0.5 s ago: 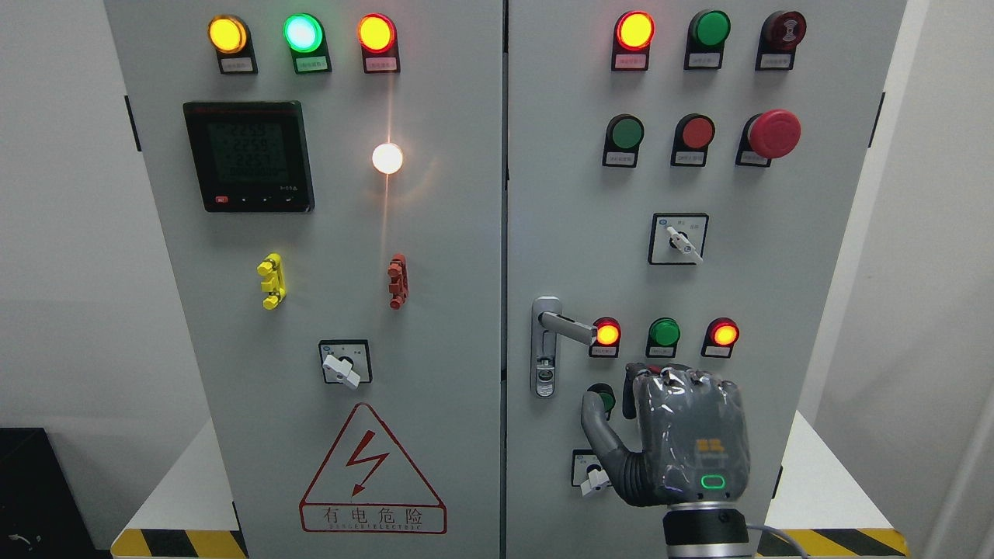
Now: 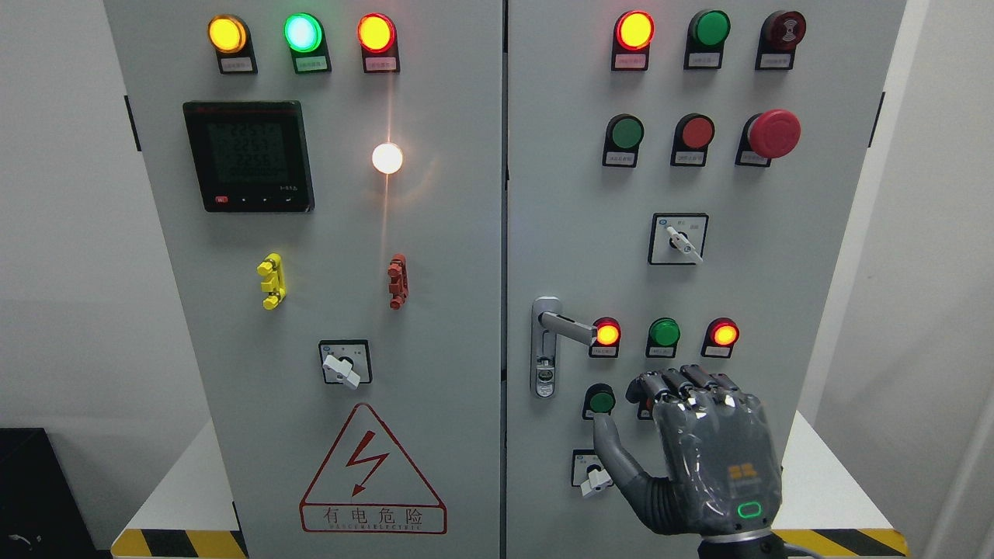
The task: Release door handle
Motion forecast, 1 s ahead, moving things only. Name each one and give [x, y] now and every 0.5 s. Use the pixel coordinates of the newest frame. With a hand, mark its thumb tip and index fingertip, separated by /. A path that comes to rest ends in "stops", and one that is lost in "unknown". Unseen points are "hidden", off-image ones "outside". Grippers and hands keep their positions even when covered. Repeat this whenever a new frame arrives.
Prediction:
grey five-fingered robot hand: [599, 416]/[632, 394] [643, 424]/[671, 348] [676, 415]/[721, 315]

